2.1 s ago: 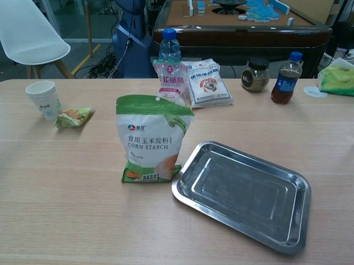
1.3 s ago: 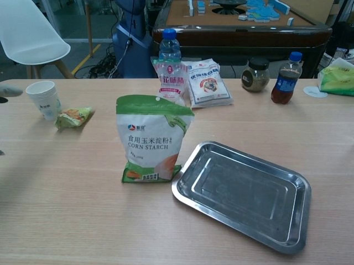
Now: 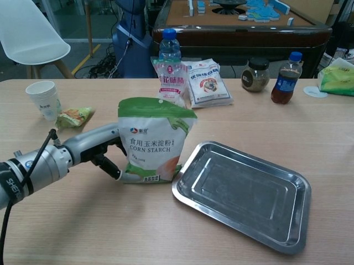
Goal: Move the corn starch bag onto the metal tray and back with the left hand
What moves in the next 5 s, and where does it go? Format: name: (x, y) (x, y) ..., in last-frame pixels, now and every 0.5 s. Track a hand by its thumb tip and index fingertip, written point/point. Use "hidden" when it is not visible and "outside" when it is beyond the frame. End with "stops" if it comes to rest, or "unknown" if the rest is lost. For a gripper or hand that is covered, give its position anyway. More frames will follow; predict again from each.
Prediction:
green and white corn starch bag: (155, 140) (160, 141) (159, 141) (156, 139) (151, 123) (156, 120) (171, 141) (179, 161) (180, 178) (175, 180) (177, 169)
left robot hand: (142, 178)/(154, 134) (150, 182)/(163, 139) (152, 182)/(163, 142) (153, 172)/(157, 140) (145, 155)/(152, 128) (141, 148)/(157, 120) (154, 155)/(173, 132) (163, 158)/(186, 150) (163, 164)/(185, 164) (158, 166)/(181, 168) (160, 158)/(181, 158)

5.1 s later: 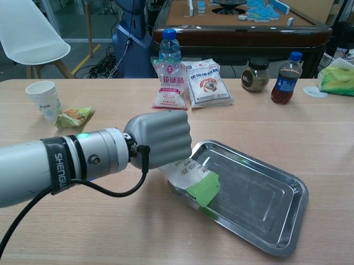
green and white corn starch bag: (177, 167) (166, 152) (163, 175) (160, 160) (154, 149) (150, 132) (154, 123) (161, 126) (162, 126) (161, 125) (160, 130)
rectangular metal tray: (240, 197) (239, 196) (238, 193) (234, 192) stops
left robot hand: (160, 157)/(181, 156) (151, 149)/(171, 143) (145, 167)/(166, 168) (142, 157)/(163, 153) (139, 156)/(158, 141) (136, 151)/(148, 126) (142, 150)/(143, 123) (151, 156)/(147, 130) (153, 156)/(147, 131) (153, 154)/(147, 130) (154, 158)/(148, 134)

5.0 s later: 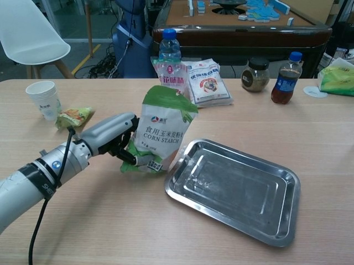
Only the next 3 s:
green and white corn starch bag: (160, 130) (155, 137) (155, 142) stops
left robot hand: (154, 158)/(148, 134) (150, 164)/(147, 141) (147, 170)/(151, 139) (141, 170)/(153, 133) (125, 162)/(137, 123) (75, 141)/(91, 99) (0, 116)/(7, 64)

